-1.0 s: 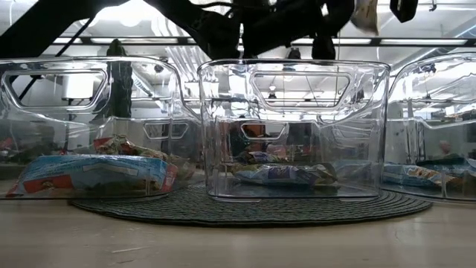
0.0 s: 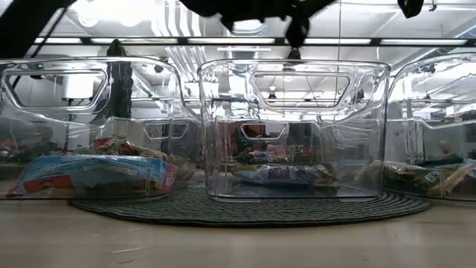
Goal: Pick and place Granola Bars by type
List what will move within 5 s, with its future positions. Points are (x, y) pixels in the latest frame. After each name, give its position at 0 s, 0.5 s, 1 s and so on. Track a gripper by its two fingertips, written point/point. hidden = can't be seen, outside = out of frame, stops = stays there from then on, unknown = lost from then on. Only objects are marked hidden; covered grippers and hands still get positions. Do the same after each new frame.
robot's left gripper: outside outside outside (156, 3)/(156, 3) (154, 15)/(154, 15) (138, 35)/(138, 35) (139, 53)/(139, 53) (136, 69)/(136, 69) (133, 72)/(133, 72) (129, 89)/(129, 89) (128, 92)/(128, 92)
robot's right gripper: outside outside outside outside outside (374, 27)/(374, 27) (373, 48)/(373, 48) (373, 53)/(373, 53) (375, 56)/(375, 56) (376, 60)/(375, 60) (375, 61)/(375, 61)

